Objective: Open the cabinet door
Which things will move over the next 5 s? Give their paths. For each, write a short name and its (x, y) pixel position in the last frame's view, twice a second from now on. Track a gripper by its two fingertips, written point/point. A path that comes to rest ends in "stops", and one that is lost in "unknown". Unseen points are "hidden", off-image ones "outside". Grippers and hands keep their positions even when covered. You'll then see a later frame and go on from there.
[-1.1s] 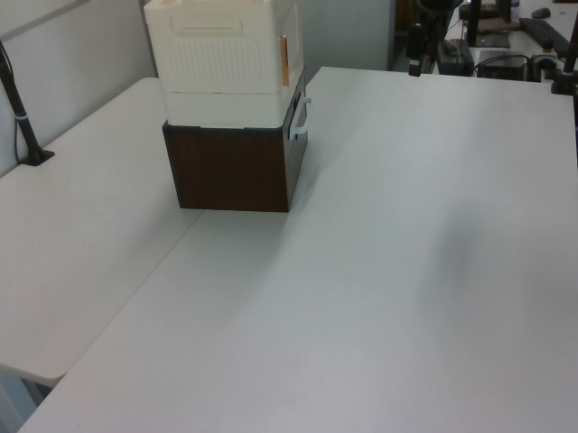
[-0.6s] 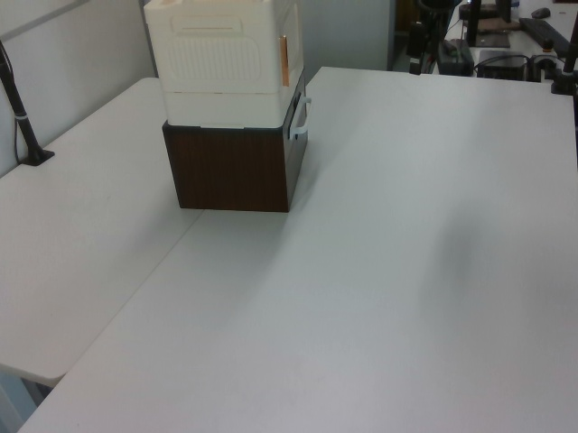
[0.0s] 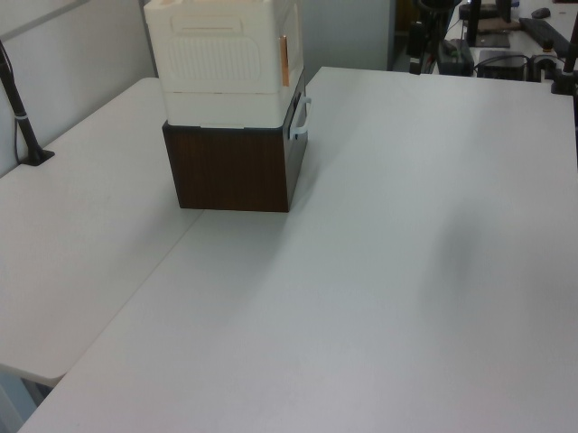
gripper: (432, 53)/(416, 73) (424, 49)/(420, 69) (356, 24)/(348, 37) (316, 4)/(305, 13) (299, 32)/(287, 42) (289, 39)/(282, 45) (286, 43)/(283, 46) (286, 43)/(283, 46) (288, 43)/(285, 46) (296, 43)/(293, 45) (303, 41)/(299, 44)

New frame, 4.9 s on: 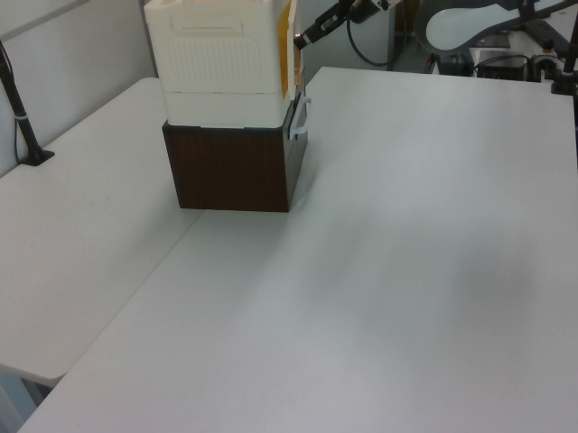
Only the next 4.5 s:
cream cabinet door with copper handle: (296, 44) (303, 44) (314, 41) (324, 38) (333, 34) (336, 33) (341, 29) (349, 23) (351, 18) (351, 15)
gripper: (301, 42)/(298, 45) (321, 33)/(308, 43) (348, 27)/(333, 39) (374, 33)/(356, 47) (404, 16)/(384, 32) (398, 10)/(373, 19) (401, 14)/(374, 23) (422, 3)/(393, 15) (431, 17)/(403, 31) (434, 44)/(410, 61)

